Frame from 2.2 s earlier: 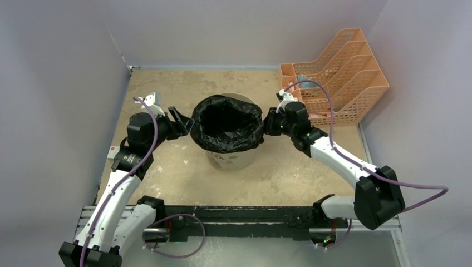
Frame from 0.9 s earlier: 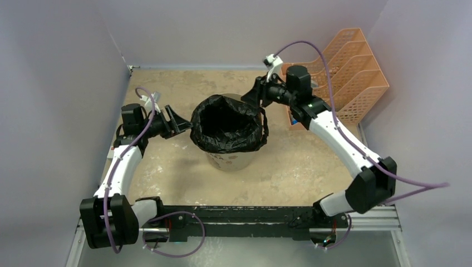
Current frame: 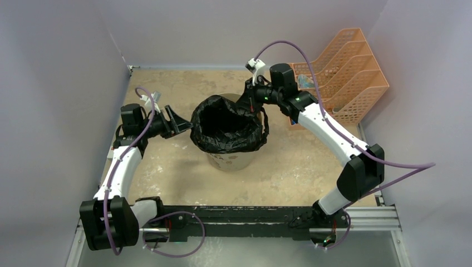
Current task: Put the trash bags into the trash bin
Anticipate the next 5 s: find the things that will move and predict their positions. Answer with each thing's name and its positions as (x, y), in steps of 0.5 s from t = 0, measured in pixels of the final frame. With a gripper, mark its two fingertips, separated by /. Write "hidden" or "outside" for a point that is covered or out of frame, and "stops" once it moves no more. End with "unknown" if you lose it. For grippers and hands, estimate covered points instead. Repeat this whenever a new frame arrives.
robot's left gripper: (186, 128)/(193, 124) (186, 127)/(193, 124) (187, 124)/(193, 122) (191, 130)/(195, 127) (192, 129)/(196, 127) (192, 130)/(196, 128) (192, 130)/(196, 128) (194, 137)/(197, 134) (194, 136)/(197, 133) (194, 138)/(197, 135) (194, 142)/(197, 138)
robot's right gripper: (236, 103)/(236, 103) (244, 85)/(244, 85) (246, 89)/(246, 89) (248, 94)/(249, 94) (259, 84)/(274, 84) (267, 118)/(280, 120) (261, 133)/(265, 134) (258, 137)/(263, 137) (258, 145)/(261, 145) (259, 146)/(264, 146) (268, 138)/(277, 140)

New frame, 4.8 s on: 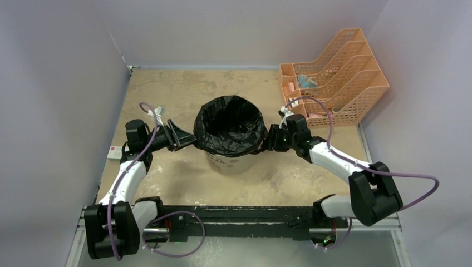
robot's left gripper: (194, 140)/(197, 137) (194, 142)/(197, 139) (194, 144)/(197, 141) (194, 144)/(197, 141) (194, 144)/(197, 141) (194, 145)/(197, 142) (194, 145)/(197, 142) (195, 145)/(197, 143) (197, 151)/(197, 150) (191, 152)/(195, 148) (183, 145)/(189, 139)
robot's right gripper: (262, 145)/(269, 145) (277, 125)/(287, 127) (271, 140)/(277, 137) (256, 157)/(261, 156) (257, 153)/(257, 158) (256, 150)/(254, 156) (254, 149)/(253, 152) (253, 154)/(253, 154) (253, 155)/(253, 156) (269, 144)/(275, 150) (266, 132)/(274, 138)

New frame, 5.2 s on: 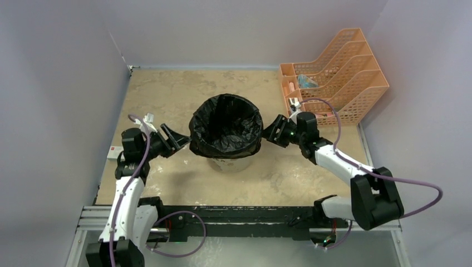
black trash bag: (226, 128) (224, 127) (229, 132) (235, 138) (235, 141) (234, 141) (233, 141) (232, 143) stops
beige trash bin: (227, 133) (226, 133) (230, 137) (236, 141) (236, 144) (235, 145) (234, 145) (234, 147) stops
robot's left gripper: (184, 144)/(191, 138) (193, 146)/(196, 143) (201, 151)/(203, 149) (203, 156)/(206, 154) (203, 157)/(205, 156) (203, 165)/(207, 163) (193, 152)/(202, 147) (200, 159)/(204, 157) (201, 165)/(206, 162) (201, 171)/(206, 167) (199, 171)/(207, 166)
robot's right gripper: (259, 133)/(267, 138) (256, 136)/(261, 138) (259, 153)/(260, 153) (270, 148)/(276, 150) (263, 150)/(269, 152) (262, 149)/(268, 151) (263, 146)/(270, 148) (262, 152)/(272, 156) (260, 156)/(269, 160) (259, 156)/(267, 159) (262, 153)/(272, 158)

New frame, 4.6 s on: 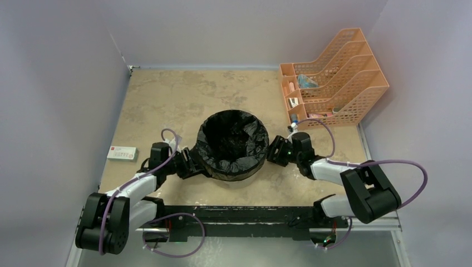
robot's right gripper: (259, 155)/(267, 159) (262, 152)/(272, 157) (261, 155)/(270, 160) (264, 161)/(272, 166) (278, 138)/(290, 144) (260, 116)/(269, 112) (223, 140)/(233, 134) (218, 155)/(226, 149) (223, 169)/(231, 162) (225, 178)/(233, 171) (223, 175)/(232, 168)

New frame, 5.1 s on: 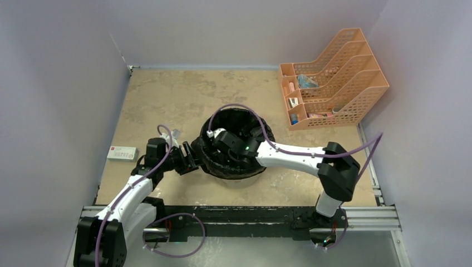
robot's left gripper: (198, 166)/(206, 161) (198, 166)/(206, 162) (198, 167)/(206, 162) (198, 166)/(206, 162) (192, 164)/(202, 158) (173, 132)/(188, 127) (237, 127)/(249, 136) (246, 142)/(257, 151) (239, 161)/(249, 168) (239, 165)/(248, 173) (237, 166)/(247, 174)
robot's right gripper: (221, 173)/(230, 166) (220, 176)/(229, 170) (223, 180)/(231, 175) (219, 172)/(230, 166) (211, 154)/(225, 147) (262, 97)/(286, 100) (276, 136)/(293, 144) (269, 139)/(283, 149) (267, 142)/(281, 151) (263, 149)/(276, 157) (261, 152)/(273, 158)

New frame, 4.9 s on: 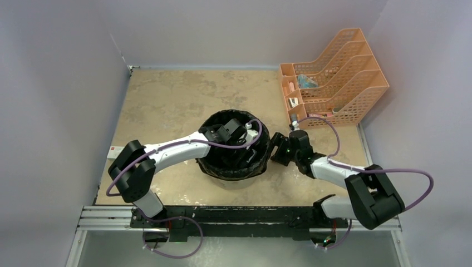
robot's left gripper: (237, 166)/(247, 175) (237, 165)/(247, 173) (237, 166)/(246, 174) (235, 179)/(242, 185) (235, 181)/(243, 188) (236, 181)/(244, 189) (239, 168)/(248, 178) (236, 140)/(249, 153) (200, 119)/(223, 126) (167, 133)/(191, 127) (169, 154)/(190, 144)
robot's right gripper: (259, 151)/(270, 157) (263, 152)/(273, 156) (261, 158)/(269, 161) (261, 158)/(270, 161) (262, 155)/(272, 159) (261, 159)/(270, 162) (262, 156)/(272, 160) (265, 152)/(278, 157) (279, 135)/(292, 141) (282, 136)/(294, 140) (274, 147)/(286, 153)

